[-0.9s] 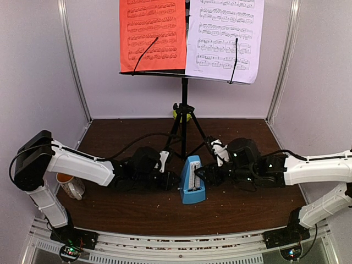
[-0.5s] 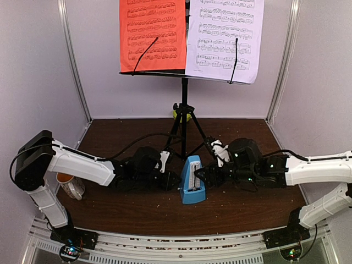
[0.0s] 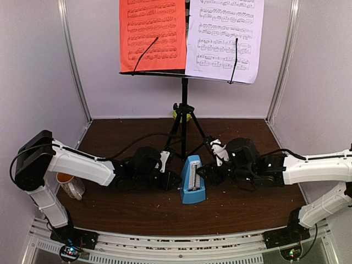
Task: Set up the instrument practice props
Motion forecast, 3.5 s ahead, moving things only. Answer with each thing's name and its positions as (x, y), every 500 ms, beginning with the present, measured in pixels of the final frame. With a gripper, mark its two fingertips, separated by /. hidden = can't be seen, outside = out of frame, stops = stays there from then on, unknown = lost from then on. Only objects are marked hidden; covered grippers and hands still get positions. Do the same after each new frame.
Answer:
metronome pendulum rod: (196, 177) (197, 175) (195, 177) (197, 179) (198, 182) (185, 185) stops
robot's left gripper: (176, 179)/(181, 181) (176, 179)/(182, 180) (177, 179)/(182, 180) (177, 179)/(182, 180) (176, 178)/(181, 179) (142, 152)/(148, 152) (110, 116)/(124, 116) (81, 137)/(102, 133)
robot's right gripper: (197, 171)/(205, 166) (199, 170)/(206, 166) (199, 175)/(211, 168) (194, 175)/(211, 165) (209, 165)/(226, 159) (236, 149)/(255, 146) (251, 112)/(269, 115) (265, 130)/(282, 132)

